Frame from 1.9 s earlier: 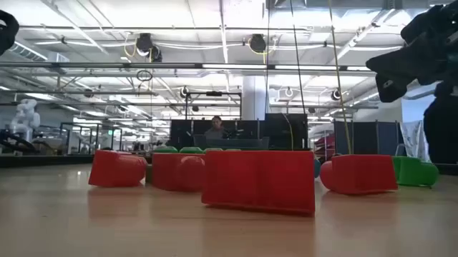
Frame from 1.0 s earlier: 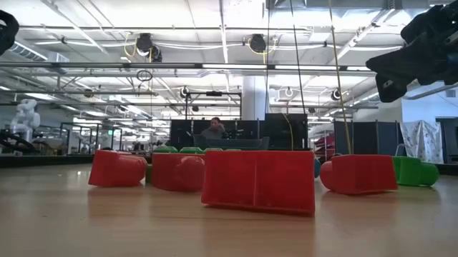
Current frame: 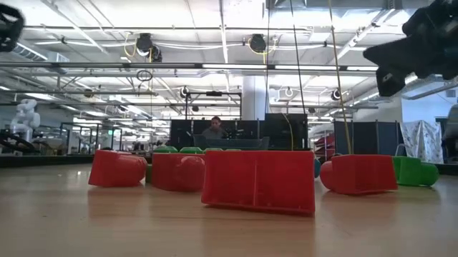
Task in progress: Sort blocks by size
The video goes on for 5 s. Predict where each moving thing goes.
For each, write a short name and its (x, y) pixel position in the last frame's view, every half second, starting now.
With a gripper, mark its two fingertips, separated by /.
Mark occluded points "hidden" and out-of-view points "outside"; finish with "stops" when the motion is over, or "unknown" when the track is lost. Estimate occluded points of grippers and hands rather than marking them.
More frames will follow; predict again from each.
robot's left gripper: outside outside outside outside outside (124, 0)/outside outside (156, 37)/(156, 35) (186, 84)/(187, 83) (187, 127)/(191, 126) (190, 151)/(195, 151)
robot's right gripper: (362, 52)/(362, 52) (355, 41)/(355, 42) (354, 34)/(354, 34) (339, 28)/(339, 28) (316, 28)/(316, 28) (305, 45)/(305, 45) (303, 66)/(303, 66) (304, 84)/(304, 85) (305, 96)/(305, 96) (314, 108)/(314, 108) (314, 108)/(314, 108)

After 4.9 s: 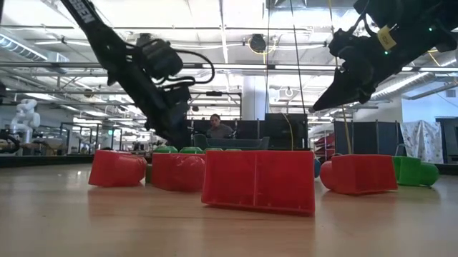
long green block: hidden hidden hidden hidden (220, 103) (220, 120) (220, 134) hidden hidden hidden hidden
robot's left gripper: (187, 148)/(192, 148) (200, 159)/(204, 159) (196, 167)/(200, 168) (199, 129)/(201, 127) (211, 102)/(214, 102) (219, 135)/(221, 135) (220, 138)/(224, 138) (232, 122)/(232, 112) (219, 124)/(219, 114) (214, 124)/(209, 115) (202, 147)/(210, 144)
robot's right gripper: (314, 108)/(314, 108) (314, 108)/(314, 108) (315, 109)/(315, 109) (317, 111)/(317, 111) (319, 113)/(319, 113) (319, 113)/(319, 113) (319, 113)/(319, 113) (319, 113)/(319, 113) (320, 113)/(320, 113) (323, 121)/(323, 121) (325, 133)/(325, 133)

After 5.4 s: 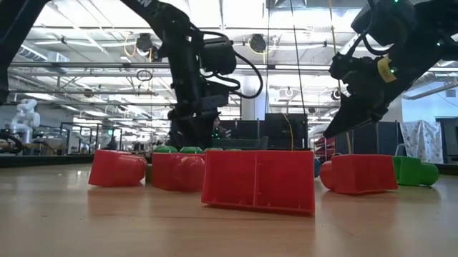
long green block: hidden hidden hidden hidden (176, 161) (176, 161) (189, 136) (203, 131) (217, 132) (226, 133) hidden
robot's left gripper: (197, 149)/(208, 150) (187, 147)/(200, 149) (188, 149)/(203, 153) (198, 149)/(214, 150) (192, 167)/(207, 168) (193, 169)/(202, 171) (200, 146)/(206, 147) (224, 107)/(230, 106) (237, 124)/(241, 124) (239, 137)/(242, 139) (237, 130)/(240, 133)

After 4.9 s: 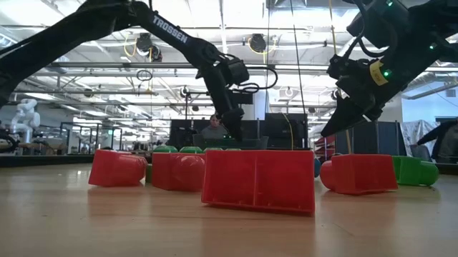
long blue block: (281, 166) (281, 166) (281, 166) (281, 166) (281, 166) (287, 168) (288, 168) (286, 167) (284, 167) (276, 156) (255, 125)
small red block: (117, 168) (117, 168) (117, 168) (117, 168) (117, 168) (117, 168) (117, 168) (112, 168) (105, 168) (102, 168) (95, 168)
green four-stud block: (193, 165) (193, 165) (193, 165) (193, 165) (193, 165) (190, 165) (190, 165) (184, 165) (177, 166) (174, 166) (169, 166)
robot's left gripper: (237, 136)/(240, 139) (224, 112)/(226, 111) (217, 99)/(219, 94) (215, 109)/(220, 102) (236, 112)/(251, 97) (254, 157)/(272, 151) (272, 145)/(305, 130) (272, 162)/(307, 155) (265, 179)/(295, 180) (250, 168)/(270, 170) (231, 122)/(242, 120)

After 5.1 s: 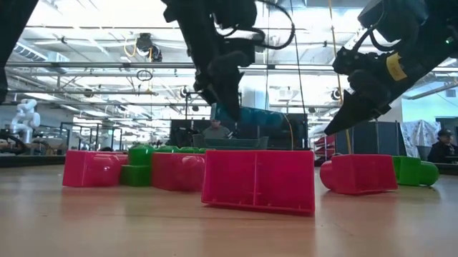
long blue block: (249, 116) (236, 121) (231, 129) (231, 137) (233, 146) stops
red three-stud block: (195, 172) (195, 172) (195, 172) (195, 172) (195, 172) (195, 172) (195, 172) (195, 172) (195, 172) (196, 165) (197, 155)
robot's left gripper: (228, 119)/(237, 118) (219, 123)/(224, 123) (218, 129)/(222, 129) (217, 138)/(221, 139) (219, 136)/(224, 138) (213, 135)/(218, 137) (202, 115)/(206, 113) (205, 100)/(208, 89) (215, 93)/(235, 71) (206, 148)/(231, 142) (201, 177)/(224, 184)
robot's right gripper: (326, 132)/(326, 132) (325, 133)/(325, 133) (324, 135)/(324, 135) (323, 135)/(324, 135) (323, 135)/(324, 135) (323, 134)/(323, 135) (323, 134)/(323, 134) (321, 135)/(321, 135) (319, 134)/(319, 134) (316, 132)/(316, 132) (316, 132)/(316, 132)

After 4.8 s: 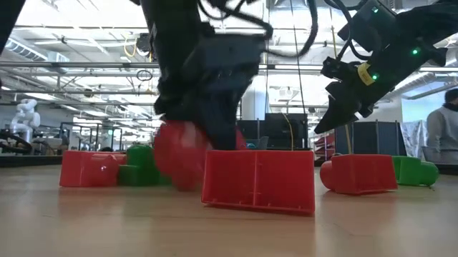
red three-stud block: (198, 155) (196, 154) (193, 137) (212, 101) (218, 112) (215, 121) (216, 133) (218, 145) stops
robot's left gripper: (203, 166)/(228, 167) (202, 177)/(219, 183) (205, 159)/(211, 158) (223, 116)/(224, 115) (229, 118)/(231, 120) (223, 129)/(224, 132) (223, 129)/(224, 134) (226, 105)/(229, 108) (229, 82)/(231, 78) (246, 72)/(248, 66) (247, 64)/(250, 57)
robot's right gripper: (316, 132)/(316, 132) (316, 132)/(316, 132) (316, 132)/(316, 132) (316, 132)/(316, 132) (315, 133)/(315, 133) (315, 134)/(316, 134) (317, 136)/(318, 136) (322, 141)/(322, 141) (354, 123)/(350, 125) (408, 130)/(379, 127) (417, 164)/(383, 156)

